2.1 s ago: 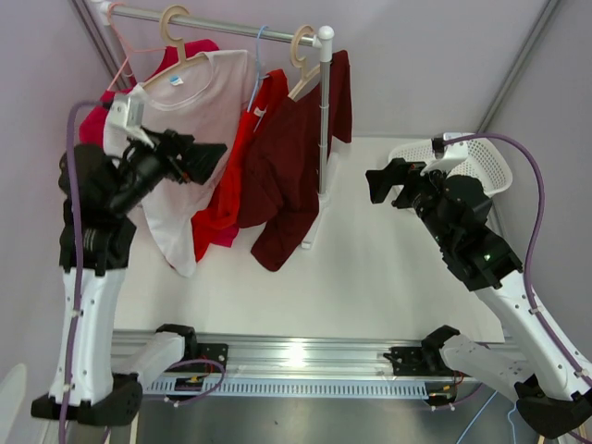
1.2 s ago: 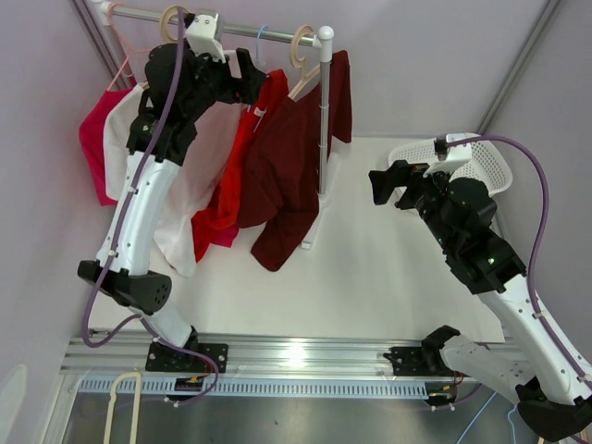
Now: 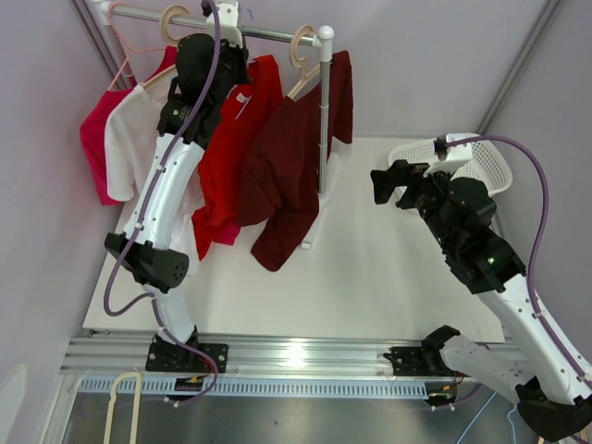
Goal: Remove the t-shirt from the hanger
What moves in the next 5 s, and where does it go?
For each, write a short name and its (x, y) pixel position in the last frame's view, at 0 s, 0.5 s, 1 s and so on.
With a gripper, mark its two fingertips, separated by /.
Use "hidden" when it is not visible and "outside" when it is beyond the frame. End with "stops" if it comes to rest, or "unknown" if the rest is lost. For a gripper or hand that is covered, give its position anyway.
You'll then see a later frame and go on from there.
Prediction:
bright red t-shirt: (235, 152) (220, 152) (217, 178) (215, 197) (217, 204) (221, 215) (229, 229) (236, 230) (244, 238) (241, 251) (248, 257)
light blue wire hanger: (240, 78) (220, 85) (206, 136) hidden hidden hidden hidden (214, 187) (145, 261) (152, 244) (169, 220)
robot's left gripper: (247, 51)/(247, 51) (221, 55)/(221, 55) (183, 89)/(183, 89) (152, 126)/(152, 126) (153, 132)/(153, 132) (159, 135)/(159, 135) (185, 116)/(185, 116) (205, 115)/(205, 115) (151, 201)/(151, 201) (167, 183)/(167, 183) (178, 164)/(178, 164)
robot's right gripper: (373, 170)/(410, 168) (369, 173)/(405, 170) (306, 219)/(334, 198) (251, 269)/(271, 235) (215, 278)/(237, 243) (222, 253)/(222, 253) (251, 291)/(251, 290) (256, 279)/(256, 279) (261, 255)/(261, 255) (232, 290)/(256, 271) (249, 289)/(250, 289)

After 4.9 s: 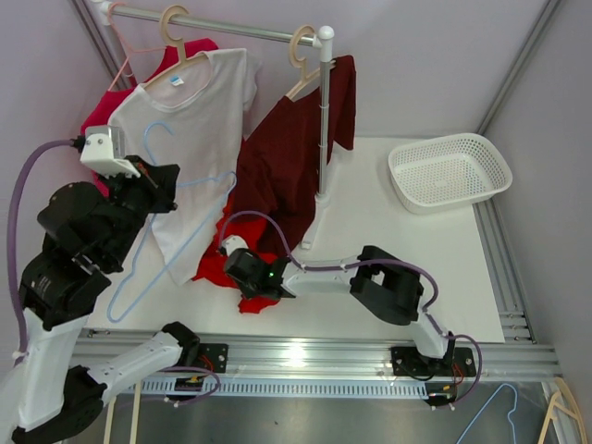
bright red t-shirt: (240, 257) (296, 253) (417, 177) (459, 136) (454, 159) (448, 175) stops
light blue wire hanger: (166, 223) (183, 201) (181, 191) (189, 175) (194, 156) (201, 130) (211, 111) (221, 100) (228, 97) (233, 94) (235, 93)
maroon t-shirt: (290, 160) (290, 153) (296, 176) (294, 176) stops
white t-shirt: (184, 154) (192, 161) (197, 155) stops
robot's left gripper: (178, 165)/(178, 165) (192, 154)/(192, 154) (187, 146)/(187, 146) (196, 129)/(196, 129) (199, 107)/(199, 107) (206, 87)/(206, 87) (226, 55)/(226, 55) (230, 52)/(230, 52) (220, 56)/(235, 56) (204, 38)/(223, 42) (268, 57)/(284, 64)
robot's right gripper: (246, 287)/(246, 287) (322, 229)/(323, 229) (426, 116)/(427, 116) (510, 60)/(511, 61) (461, 117)/(478, 135) (466, 96)/(493, 118) (441, 102)/(473, 120) (433, 116)/(466, 130) (425, 119)/(458, 132) (417, 123)/(450, 135) (414, 123)/(447, 134)

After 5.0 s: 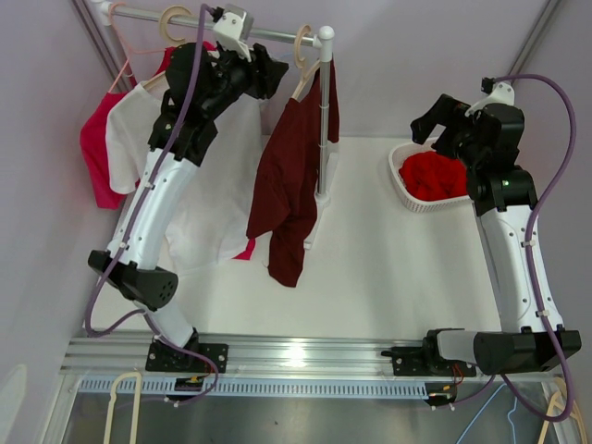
light blue wire hanger: (235, 92) (233, 93) (232, 94) (229, 94) (229, 94) (226, 91) (230, 91) (225, 92) (217, 92) (223, 94) (232, 95)
maroon t-shirt: (291, 174) (292, 174) (293, 173) (290, 169) (285, 169) (282, 164) (274, 159) (266, 194) (276, 203) (280, 208) (291, 222)
beige plastic hanger: (303, 86) (304, 86) (304, 86) (301, 86) (299, 85) (291, 76) (275, 67) (254, 118) hidden hidden hidden
robot's left gripper: (270, 58)/(287, 65) (285, 49)/(301, 57) (295, 54)/(304, 58) (305, 56)/(305, 56) (305, 57)/(305, 57) (293, 47)/(293, 47) (278, 39)/(278, 39) (248, 81)/(248, 81) (241, 84)/(241, 84) (248, 83)/(248, 83) (271, 104)/(271, 104)
robot's right gripper: (414, 123)/(447, 134) (414, 122)/(447, 134) (413, 124)/(445, 135) (412, 124)/(445, 136) (411, 125)/(443, 136) (408, 126)/(441, 136) (390, 130)/(424, 138) (302, 202)/(334, 187) (264, 239)/(292, 216) (279, 223)/(279, 223) (303, 237)/(304, 237)

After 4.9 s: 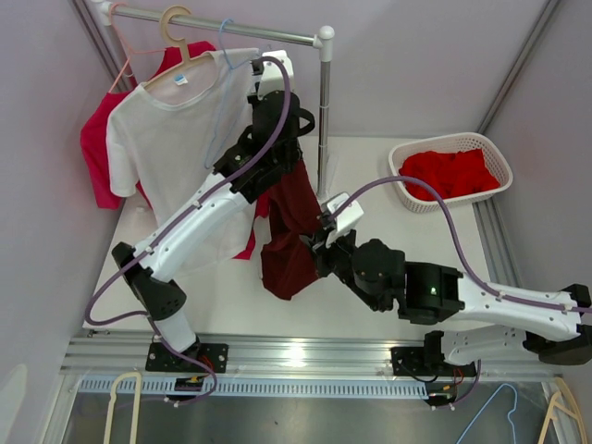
maroon t-shirt: (290, 218) (297, 250) (291, 248) (282, 229) (279, 254) (270, 257) (289, 266) (347, 184) (427, 122) (426, 158) (426, 164)
beige plastic hanger: hidden hidden (280, 166) (234, 183) (203, 234) (178, 251) (178, 248) (208, 223) (214, 202) (224, 183) (232, 169)
robot's left gripper: (267, 98)/(267, 98) (282, 114)/(282, 114) (275, 110)/(275, 110) (229, 124)/(229, 124) (207, 171)/(207, 171) (179, 186)/(179, 186) (180, 184)/(180, 184) (209, 165)/(209, 165) (218, 144)/(218, 144) (227, 124)/(227, 124) (233, 114)/(233, 114)
robot's right gripper: (301, 233)/(301, 233) (303, 277)/(303, 277) (305, 269)/(305, 269) (306, 253)/(307, 253) (268, 265)/(296, 252) (251, 280)/(277, 264) (294, 278)/(296, 277) (365, 156)/(368, 157) (451, 99)/(454, 100) (446, 152)/(448, 153) (438, 168)/(458, 180)

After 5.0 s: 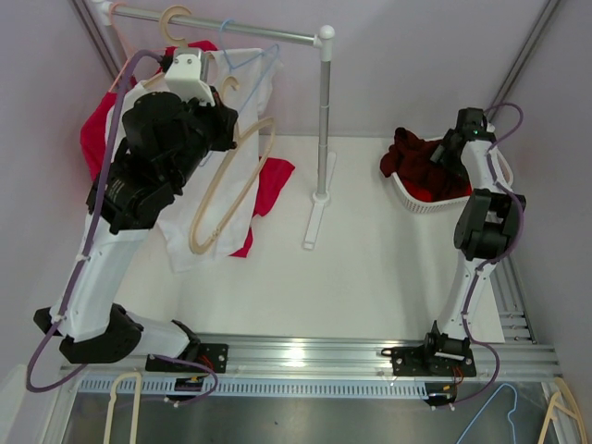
beige plastic hanger: (232, 168) (251, 143) (267, 109) (272, 106) (277, 100) (285, 100) (289, 99) (294, 101) stops
robot's left gripper: (234, 112)/(234, 112) (256, 94)/(256, 94) (276, 55)/(276, 55) (282, 56)/(282, 56) (286, 50)/(286, 50) (295, 54)/(295, 54) (258, 41)/(282, 47) (137, 27)/(181, 30) (156, 62)/(190, 65) (166, 52)/(195, 58) (177, 39)/(188, 42)
robot's right gripper: (439, 166)/(463, 180) (478, 114)/(510, 132) (459, 118)/(494, 135) (453, 121)/(489, 138) (455, 116)/(491, 133) (452, 118)/(488, 134) (445, 117)/(481, 133) (423, 121)/(459, 133) (421, 122)/(456, 134) (411, 125)/(445, 136) (409, 122)/(443, 133)

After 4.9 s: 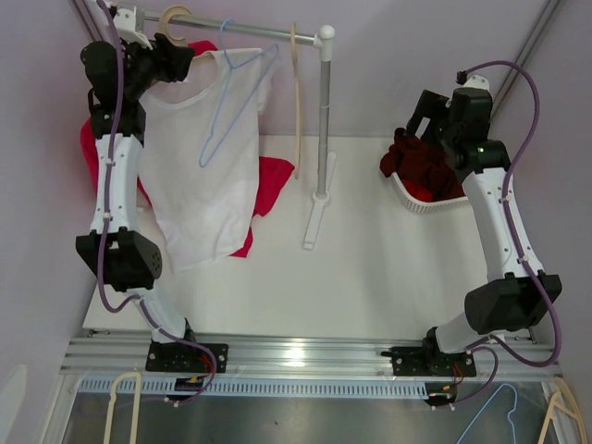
white t-shirt: (196, 153) (198, 154) (197, 154) (195, 152) (201, 155) (209, 196) (212, 212) (213, 208) (227, 222) (236, 238) (241, 246)
beige plastic hanger: (184, 69) (189, 70) (187, 69) (177, 69) (175, 82) (172, 135) (177, 156) (183, 145) (196, 139) (173, 199) (147, 247)
robot's left gripper: (174, 46)/(193, 50) (184, 36)/(184, 36) (181, 34)/(181, 34) (162, 10)/(162, 10) (168, 34)/(168, 34) (126, 92)/(126, 92) (134, 106)/(134, 106) (138, 93)/(138, 93) (170, 83)/(170, 83) (181, 117)/(181, 117) (146, 185)/(146, 185)
robot's right gripper: (410, 124)/(443, 134) (408, 122)/(442, 133) (406, 123)/(439, 133) (403, 124)/(437, 133) (342, 137)/(376, 134) (252, 210)/(276, 186) (213, 252)/(232, 221) (229, 232)/(229, 232) (265, 275)/(265, 275) (258, 268)/(258, 268) (257, 268)/(273, 257)

